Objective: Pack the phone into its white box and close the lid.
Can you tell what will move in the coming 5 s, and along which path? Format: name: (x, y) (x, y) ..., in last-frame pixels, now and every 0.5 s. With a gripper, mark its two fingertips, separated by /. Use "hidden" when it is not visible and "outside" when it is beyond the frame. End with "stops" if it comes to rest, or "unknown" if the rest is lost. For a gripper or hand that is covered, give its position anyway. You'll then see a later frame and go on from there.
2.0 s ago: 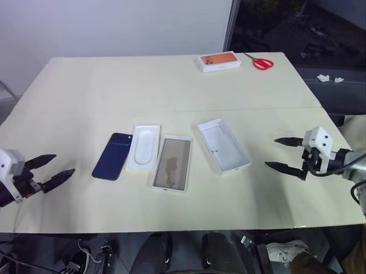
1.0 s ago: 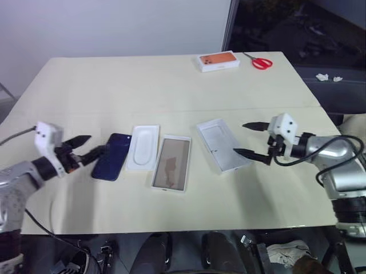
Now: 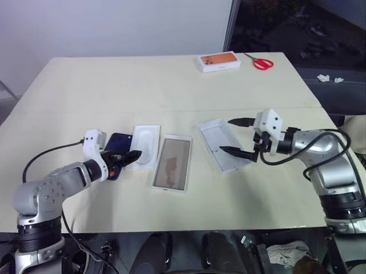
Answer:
white moulded insert tray: (144, 147) (149, 148) (149, 150) (152, 152) (147, 147) (142, 142) (144, 145) (144, 143) (149, 144) (158, 147) (167, 146)
white box base with brown interior: (173, 163) (176, 164) (178, 164) (183, 165) (183, 165) (183, 165) (183, 165) (179, 162) (177, 157) (177, 154) (177, 154)
left gripper: (132, 156)/(142, 152) (141, 157)/(153, 150) (139, 160)/(147, 155) (140, 163)/(143, 160) (136, 158)/(138, 155) (131, 152)/(134, 150) (132, 156)/(135, 153) (132, 154)/(135, 151) (137, 154)/(140, 152) (145, 157)/(148, 154) (154, 155)/(157, 152)
right gripper: (228, 122)/(219, 147) (225, 121)/(216, 146) (225, 121)/(216, 146) (223, 121)/(215, 147) (202, 122)/(195, 146) (181, 124)/(176, 146) (178, 135)/(173, 145) (174, 137)/(171, 140) (180, 125)/(176, 131) (193, 111)/(186, 126) (215, 107)/(205, 126)

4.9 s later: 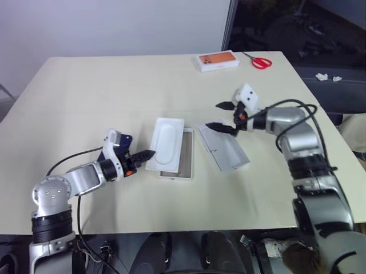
dark blue phone: (112, 156) (112, 156) (112, 156) (111, 157) (110, 157) (110, 157) (108, 157) (109, 158) (112, 159) (116, 160) (119, 161)
white moulded insert tray: (165, 144) (173, 150) (174, 152) stops
left gripper: (153, 154)/(156, 151) (161, 157)/(164, 155) (160, 155)/(166, 151) (142, 147)/(152, 146) (131, 145)/(144, 147) (125, 144)/(140, 148) (98, 143)/(112, 145) (98, 152)/(104, 149) (104, 156)/(109, 153) (111, 160)/(115, 156) (117, 165)/(122, 162)
right gripper: (215, 106)/(205, 124) (215, 114)/(205, 134) (202, 118)/(193, 140) (180, 126)/(173, 143) (176, 137)/(172, 147) (177, 147)/(175, 150) (156, 135)/(154, 137) (137, 144)/(135, 146) (129, 155)/(128, 158) (127, 159)/(125, 162) (129, 159)/(127, 162)

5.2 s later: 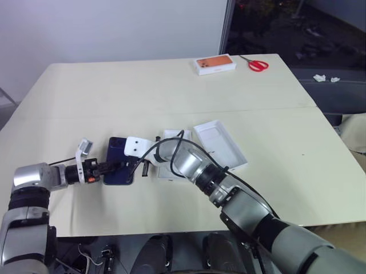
dark blue phone: (120, 161) (120, 160) (118, 155) (120, 149) (122, 149) (122, 146) (120, 142) (131, 144) (150, 150) (147, 152) (148, 153)
white moulded insert tray: (174, 155) (174, 154) (173, 154) (172, 153) (171, 153) (163, 151) (153, 152) (149, 153) stops
white box base with brown interior: (174, 156) (174, 156) (173, 155) (172, 154) (171, 154) (163, 153) (153, 153) (149, 154) stops
left gripper: (119, 167)/(124, 164) (121, 167)/(125, 164) (120, 162)/(124, 159) (123, 156)/(126, 153) (125, 155)/(128, 153) (125, 154)/(128, 151) (124, 150)/(127, 147) (131, 149)/(135, 145) (144, 149)/(148, 144) (136, 150)/(140, 142) (122, 151)/(128, 147)
right gripper: (129, 159)/(128, 162) (135, 152)/(132, 159) (144, 134)/(137, 148) (159, 154)/(156, 166) (167, 167)/(165, 177) (159, 169)/(158, 178) (148, 167)/(145, 186) (155, 157)/(150, 182) (171, 142)/(166, 165) (171, 141)/(165, 163) (171, 140)/(165, 161)

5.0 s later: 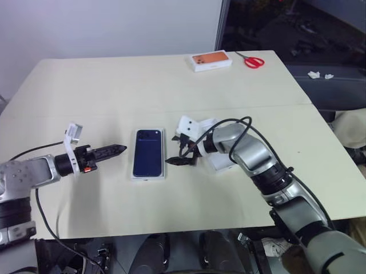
dark blue phone: (148, 153) (148, 153) (148, 153) (148, 153) (148, 153) (148, 153) (149, 153) (150, 153) (167, 153) (188, 152) (192, 153)
white moulded insert tray: (149, 153) (149, 153) (149, 153) (149, 153) (149, 153) (149, 153) (149, 153) (150, 153) (167, 153) (188, 153) (192, 153)
white box base with brown interior: (149, 154) (149, 154) (149, 154) (149, 154) (149, 154) (149, 154) (149, 154) (150, 154) (167, 154) (188, 154) (193, 155)
white box lid with blue phone picture: (217, 145) (217, 145) (217, 145) (217, 145) (217, 145) (217, 145) (218, 145) (219, 145) (226, 147) (234, 150) (238, 148)
left gripper: (122, 151)/(128, 147) (124, 154)/(129, 151) (136, 154)/(139, 151) (153, 161)/(155, 159) (148, 157)/(150, 155) (141, 153)/(143, 151) (132, 157)/(134, 155) (126, 159)/(128, 157) (148, 156)/(150, 154) (171, 154)/(173, 152) (169, 153)/(171, 151)
right gripper: (171, 140)/(165, 161) (168, 125)/(158, 145) (164, 140)/(162, 146) (165, 143)/(163, 145) (167, 142)/(165, 144) (168, 143)/(167, 145) (172, 147)/(170, 149) (175, 150)/(173, 151) (188, 151)/(186, 153) (205, 153)/(203, 155) (213, 155)/(211, 157)

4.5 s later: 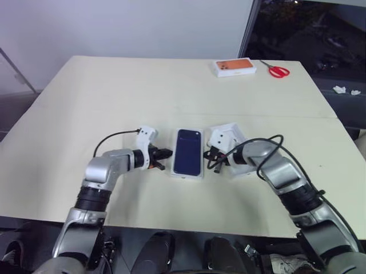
dark blue phone: (188, 152) (192, 153) (196, 154) (198, 154) (197, 153) (197, 153) (193, 152) (192, 152) (191, 152) hidden hidden
white moulded insert tray: (188, 153) (192, 153) (196, 154) (199, 154) (198, 153) (197, 153) (194, 152) (192, 152) (191, 152) hidden hidden
white box base with brown interior: (188, 154) (193, 155) (197, 155) (199, 155) (198, 154) (197, 154) (194, 154) stops
white box lid with blue phone picture: (234, 150) (238, 148) (241, 146) (244, 144) (246, 141) (243, 140) (230, 135) (200, 132) (170, 130) (166, 136) (175, 143)
left gripper: (171, 154)/(173, 152) (169, 153)/(171, 151) (166, 153)/(168, 151) (156, 145)/(160, 147) (136, 138)/(148, 150) (139, 137)/(152, 149) (137, 136)/(151, 149) (134, 131)/(148, 144) (130, 126)/(146, 139) (138, 127)/(154, 141) (151, 132)/(166, 146)
right gripper: (205, 153)/(203, 155) (213, 155)/(211, 157) (221, 158)/(219, 160) (228, 153)/(224, 160) (238, 145)/(227, 162) (237, 151)/(230, 163) (227, 147)/(223, 149) (199, 143)/(195, 143) (171, 139)/(167, 137) (171, 138)/(165, 138) (187, 133)/(178, 137)

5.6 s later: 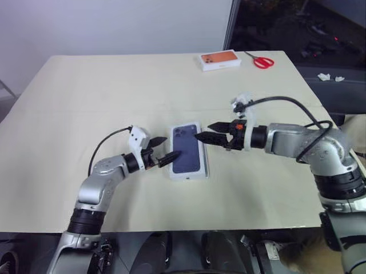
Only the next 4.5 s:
white box base with brown interior: (192, 154) (193, 154) (194, 153) (196, 152) (197, 152) (198, 151) (199, 151) (200, 151) (202, 151) (204, 151)
white box lid with blue phone picture: (187, 150) (188, 151) (190, 150) (191, 149) (187, 149) (194, 149) (197, 148) (199, 148) (202, 148) (204, 149)
left gripper: (168, 138)/(181, 152) (159, 142)/(173, 156) (160, 146)/(174, 159) (164, 149)/(175, 160) (167, 155)/(169, 156) (175, 152)/(177, 153) (179, 150)/(181, 151) (181, 151)/(182, 152) (183, 152)/(185, 153) (181, 144)/(183, 146)
right gripper: (207, 126)/(194, 135) (207, 137)/(202, 141) (207, 140)/(205, 142) (208, 142)/(205, 143) (205, 143)/(202, 144) (210, 141)/(208, 143) (214, 143)/(212, 145) (216, 144)/(214, 146) (219, 145)/(217, 146) (221, 143)/(219, 145)

